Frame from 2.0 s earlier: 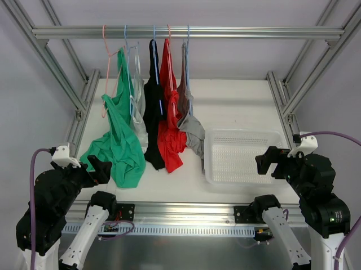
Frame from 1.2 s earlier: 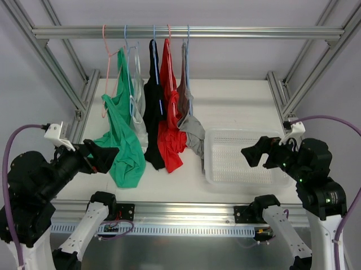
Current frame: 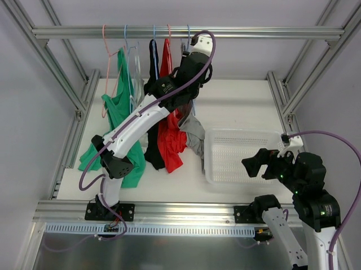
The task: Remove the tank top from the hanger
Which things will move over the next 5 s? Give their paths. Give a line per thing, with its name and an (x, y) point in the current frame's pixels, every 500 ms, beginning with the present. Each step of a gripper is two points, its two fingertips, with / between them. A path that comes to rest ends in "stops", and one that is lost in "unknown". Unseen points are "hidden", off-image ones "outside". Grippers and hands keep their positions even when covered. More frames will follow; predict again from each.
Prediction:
gray tank top: (191, 118) (192, 116) (193, 116) (196, 124) (186, 146) (181, 156) (181, 154) (180, 150) (178, 152) (189, 159) (185, 166)
blue wire hanger: (189, 73) (189, 71) (189, 70) (195, 96) (175, 135) (167, 151) (165, 151) (159, 148) (161, 109) (202, 88) (208, 80)
robot's left gripper: (189, 70)/(197, 72) (187, 68)/(188, 69) (187, 61)/(188, 61) (197, 83)/(197, 83) (164, 136)/(164, 136) (163, 152)/(163, 152) (161, 152)/(161, 152) (155, 154)/(155, 154) (141, 137)/(141, 138) (192, 111)/(192, 112) (195, 102)/(196, 102)
robot's right gripper: (243, 160)/(263, 158) (244, 161)/(264, 159) (244, 161)/(264, 159) (243, 162)/(262, 159) (222, 150)/(233, 142) (194, 138)/(204, 131) (194, 128)/(194, 128) (212, 107)/(212, 107) (205, 102)/(205, 102) (198, 148)/(198, 148) (189, 167)/(189, 167)

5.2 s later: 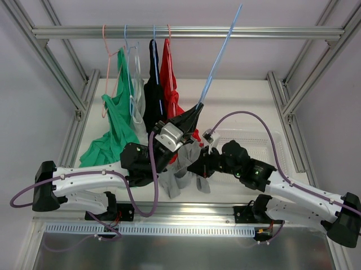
gray tank top: (183, 169) (183, 170) (183, 170) (183, 170) (183, 170) (183, 170) (183, 170) (184, 169) (192, 159) (235, 129) (249, 140)
blue wire hanger: (210, 78) (188, 89) (196, 100) (198, 71) (194, 69) stops
robot's left gripper: (201, 103)/(202, 103) (181, 104)/(182, 104) (196, 100)/(197, 101) (198, 65)/(199, 65) (197, 71)/(198, 71) (177, 66)/(203, 67) (122, 99)/(147, 99) (101, 120)/(125, 120) (101, 121)/(125, 122) (101, 122)/(124, 123) (110, 110)/(135, 113)
robot's right gripper: (188, 168)/(188, 168) (189, 166)/(203, 158) (197, 163)/(212, 155) (199, 163)/(214, 155) (196, 165)/(212, 156) (188, 170)/(203, 159) (174, 174)/(188, 161) (181, 178)/(181, 178) (193, 151)/(194, 151) (252, 101)/(252, 101) (261, 133)/(261, 133)

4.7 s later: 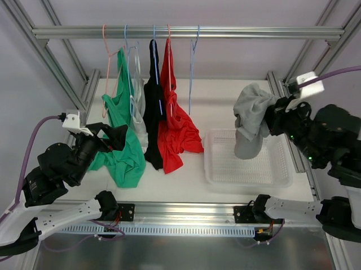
gray tank top: (253, 118) (246, 151) (244, 163) stops
pink wire hanger: (170, 73) (170, 73) (170, 73) (170, 73) (174, 72) (172, 73) (171, 73) (172, 73) (172, 72) (169, 70) (162, 84)
robot's left gripper: (103, 122)/(126, 124) (122, 98)/(149, 101) (154, 63)/(179, 67) (158, 63)/(173, 64) (167, 71)/(177, 72) (157, 72)/(176, 74) (165, 64)/(181, 67) (172, 72)/(177, 73) (174, 72)/(175, 72) (171, 67)/(172, 67) (162, 83)/(163, 83)
robot's right gripper: (264, 104)/(264, 104) (255, 148)/(263, 148) (256, 142)/(278, 145) (248, 146)/(270, 147) (245, 148)/(266, 149) (242, 148)/(263, 148) (240, 148)/(260, 148) (239, 149)/(259, 148) (239, 149)/(259, 148) (238, 150)/(258, 148) (230, 152)/(247, 147)

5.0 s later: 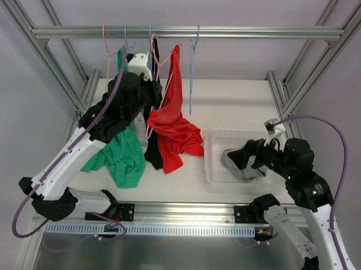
red tank top: (175, 123) (172, 142) (170, 149) (170, 151) (171, 151) (174, 156) (175, 161) (174, 168) stops
pink wire hanger: (161, 86) (152, 137) (152, 161) (154, 165) (156, 164) (162, 128) (173, 94) (156, 86) (167, 90) (176, 72) (182, 69)
robot's left gripper: (161, 86)/(162, 86) (148, 142)/(148, 143) (154, 170)/(155, 171) (154, 173)/(154, 173) (154, 173)/(154, 173) (149, 155)/(149, 156) (175, 111)/(176, 111) (156, 104)/(157, 104) (167, 103)/(168, 103) (182, 65)/(183, 65) (185, 70)/(185, 70)
robot's right gripper: (229, 153)/(245, 147) (208, 159)/(215, 147) (186, 157)/(198, 149) (190, 147)/(195, 145) (196, 141)/(196, 141) (199, 137)/(199, 137) (186, 168)/(186, 168) (180, 179)/(194, 169) (189, 171)/(204, 161) (194, 173)/(207, 161) (192, 174)/(204, 162)

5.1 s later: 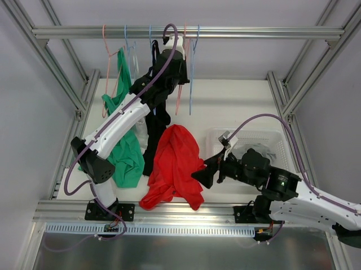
red tank top: (174, 168) (174, 168) (174, 168) (173, 170) (196, 161) (244, 145) (246, 157) stops
robot's left gripper: (185, 70)/(185, 70) (157, 75)/(180, 75) (105, 113)/(127, 112) (89, 131)/(113, 132) (91, 137)/(115, 136) (87, 138)/(111, 136) (92, 136)/(116, 135) (105, 104)/(130, 105) (143, 73)/(165, 76) (148, 69)/(149, 69) (151, 67)/(152, 67)
robot's right gripper: (192, 174)/(204, 162) (179, 175)/(193, 162) (167, 177)/(183, 166) (178, 171)/(178, 171) (201, 152)/(201, 152) (253, 133)/(254, 133) (248, 152)/(248, 152) (232, 156)/(249, 159) (239, 148)/(259, 148) (229, 155)/(246, 151) (228, 153)/(245, 149)

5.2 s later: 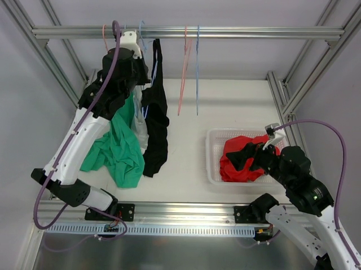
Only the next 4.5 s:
black tank top: (156, 117) (154, 132) (153, 151) (158, 158) (161, 157) (169, 155) (172, 158) (167, 163) stops
blue wire hanger: (148, 71) (147, 106) (151, 153) (157, 171) (157, 169) (166, 148) (181, 108) (177, 83) (165, 86) (168, 87)
robot's left gripper: (147, 67)/(147, 67) (146, 101)/(147, 101) (147, 160)/(147, 160) (153, 177)/(153, 177) (152, 176)/(152, 176) (148, 167)/(148, 168) (174, 112)/(175, 113) (162, 101)/(162, 101) (151, 112)/(152, 112) (169, 86)/(170, 86)
robot's right gripper: (227, 153)/(244, 149) (217, 159)/(229, 150) (201, 167)/(210, 156) (183, 160)/(193, 154) (191, 151)/(191, 151) (214, 123)/(214, 123) (201, 143)/(201, 143) (182, 170)/(182, 170) (176, 177)/(192, 168) (178, 174)/(194, 164)

